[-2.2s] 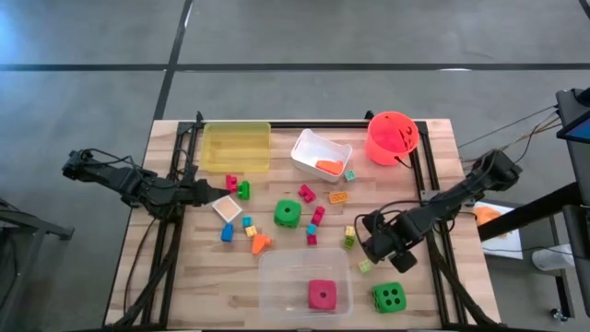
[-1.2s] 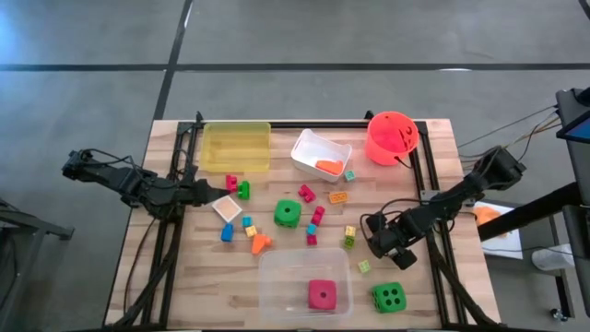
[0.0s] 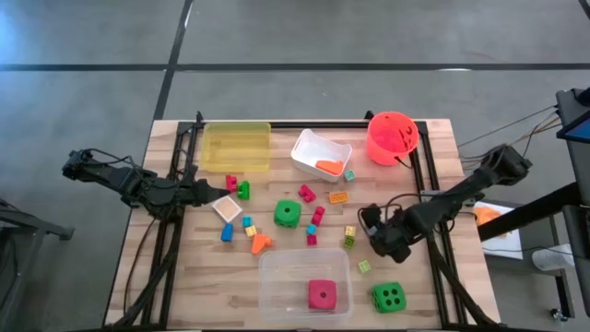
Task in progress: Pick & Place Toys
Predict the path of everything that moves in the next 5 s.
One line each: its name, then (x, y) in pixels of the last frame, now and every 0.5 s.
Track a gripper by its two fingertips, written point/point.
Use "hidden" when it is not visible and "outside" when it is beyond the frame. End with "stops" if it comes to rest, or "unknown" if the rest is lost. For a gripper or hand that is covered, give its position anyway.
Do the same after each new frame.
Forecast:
blue deck of cards: (375, 231) (365, 216) (355, 202) (332, 209) (308, 218) (295, 220) (293, 216) (293, 215) stops
robot's left gripper: (230, 193)/(230, 192) (230, 193)/(230, 192) (230, 193)/(230, 192) (230, 193)/(230, 192) (230, 193)/(230, 192) (230, 192)/(230, 191) (231, 181)/(231, 180) (244, 187)/(244, 186) (265, 196)/(264, 193) (278, 212)/(286, 212) (286, 218)/(296, 215)
robot's right gripper: (367, 228)/(377, 242) (358, 210)/(368, 221) (348, 216)/(356, 211) (331, 227)/(335, 206) (308, 235)/(312, 213) (299, 237)/(302, 214) (298, 233)/(302, 211) stops

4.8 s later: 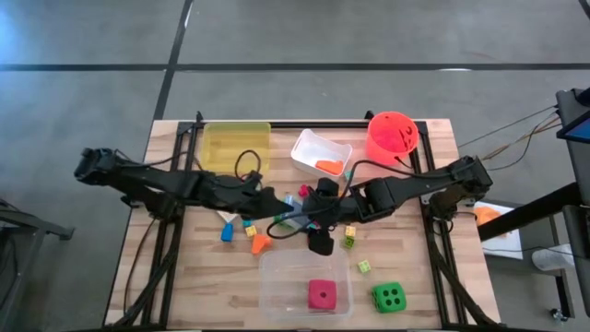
blue deck of cards: (294, 211) (294, 210) (293, 210) (282, 198) (245, 160) (237, 146) (251, 147) (252, 150) stops
robot's left gripper: (283, 214)/(293, 211) (288, 215)/(294, 213) (292, 215)/(293, 214) (275, 202)/(276, 202) (238, 154)/(240, 154) (238, 145)/(240, 145) (249, 148)/(252, 147) (250, 151)/(252, 151) (247, 152)/(254, 151) (243, 153)/(253, 152) (238, 160)/(250, 159)
robot's right gripper: (301, 229)/(304, 209) (301, 229)/(305, 209) (299, 234)/(304, 207) (300, 228)/(311, 205) (303, 225)/(316, 204) (329, 225)/(346, 207) (338, 226)/(356, 209) stops

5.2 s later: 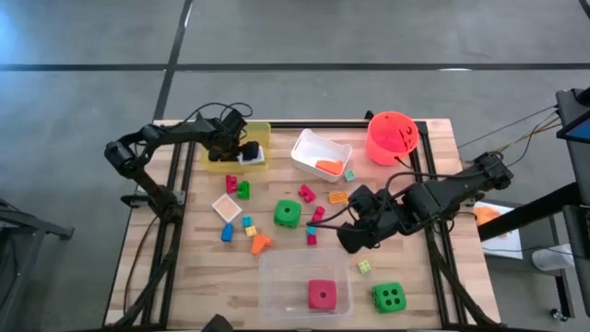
pink notched block: (231, 184) (231, 184) (231, 184) (231, 184) (231, 184) (231, 184) hidden hidden hidden (258, 188) (269, 204)
robot's left gripper: (238, 161)/(250, 160) (238, 160)/(251, 159) (221, 166)/(234, 168) (218, 181)/(232, 182) (222, 187)/(236, 186) (223, 186)/(234, 185) (227, 186)/(233, 187) (230, 190)/(235, 190) (246, 186)/(249, 185) (259, 198)/(256, 198) (271, 214)/(268, 214)
robot's right gripper: (338, 230)/(356, 213) (338, 231)/(356, 214) (338, 231)/(356, 213) (338, 232)/(355, 213) (338, 232)/(355, 214) (338, 232)/(355, 214) (337, 232)/(354, 214) (338, 234)/(353, 213) (316, 219)/(329, 197) (288, 206)/(290, 174) (284, 214)/(278, 183)

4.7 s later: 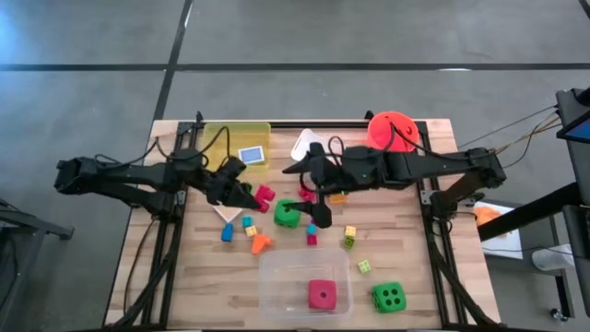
pink notched block: (264, 198) (273, 208) (279, 214) (278, 215) (277, 218) (281, 207) (294, 172) hidden hidden (329, 160) (329, 165)
robot's left gripper: (264, 208)/(261, 208) (275, 219)/(272, 219) (278, 224)/(275, 224) (277, 224)/(274, 224) (284, 216)/(276, 215) (271, 212)/(254, 212) (247, 206)/(246, 211) (238, 203)/(243, 209) (239, 210)/(243, 217) stops
robot's right gripper: (284, 205)/(284, 174) (282, 216)/(276, 185) (283, 220)/(275, 191) (280, 220)/(276, 206) (280, 222)/(276, 209) (285, 211)/(283, 200) (295, 172)/(298, 165) (317, 150)/(325, 147) (318, 158)/(326, 154) (324, 160)/(332, 157) (322, 166)/(330, 162)

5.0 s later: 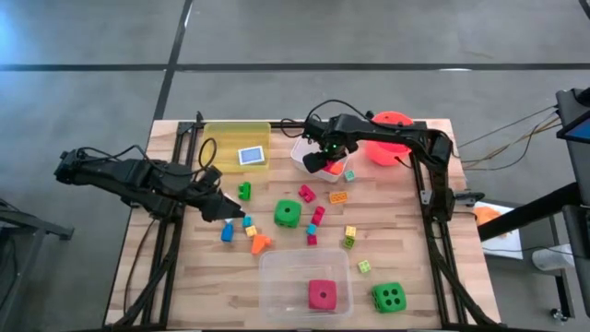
robot's right gripper: (322, 166)/(330, 162) (322, 168)/(332, 162) (321, 165)/(331, 160) (324, 160)/(333, 154) (327, 171)/(327, 170) (332, 170)/(332, 170) (330, 168)/(330, 168) (331, 170)/(331, 170) (336, 184)/(336, 184) (346, 203)/(346, 203) (356, 231)/(359, 222)

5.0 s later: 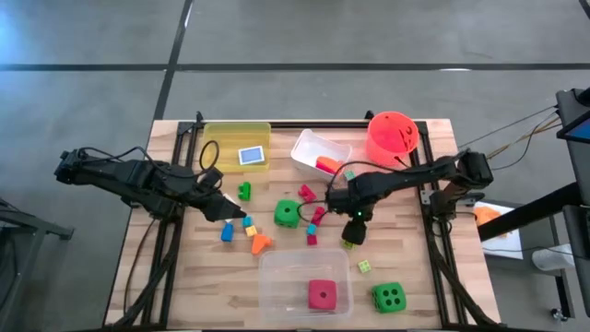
robot's right gripper: (356, 231)/(359, 222) (349, 233)/(354, 219) (342, 232)/(356, 228) (341, 231)/(355, 229) (345, 232)/(355, 231) (348, 229)/(354, 227) (344, 193)/(350, 191) (334, 163)/(340, 161) (326, 169)/(331, 165) (334, 176)/(339, 172) (333, 177)/(338, 173)

